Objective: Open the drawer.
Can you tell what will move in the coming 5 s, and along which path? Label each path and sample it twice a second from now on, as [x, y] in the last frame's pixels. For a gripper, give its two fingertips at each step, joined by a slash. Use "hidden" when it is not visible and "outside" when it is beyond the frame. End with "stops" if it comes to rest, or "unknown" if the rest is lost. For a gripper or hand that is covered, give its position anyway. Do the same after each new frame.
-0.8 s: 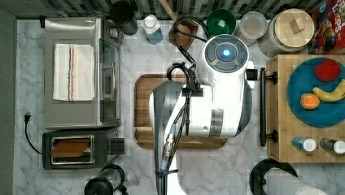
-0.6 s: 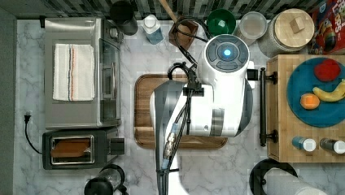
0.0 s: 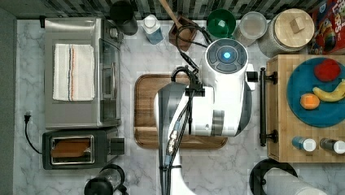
wooden drawer with black handle: [312, 108] [312, 108] [312, 108] [312, 108] [312, 108] [312, 108] [312, 108] [312, 108] [312, 108] [309, 108] [295, 108]
gripper: [222, 102]/[201, 84] [230, 91]/[205, 83] [251, 91]/[225, 89] [276, 94]/[251, 92] [284, 95]/[259, 92] [282, 94]/[257, 91] [271, 99]/[247, 96] [271, 99]/[248, 96] [268, 100]/[245, 96] [266, 100]/[244, 95] [250, 98]/[230, 91]

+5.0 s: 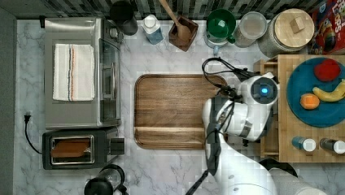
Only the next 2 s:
wooden drawer with black handle: [295, 108] [272, 108] [260, 108] stops
gripper: [250, 98]/[230, 91] [222, 96]/[202, 89] [214, 96]/[194, 89] stops

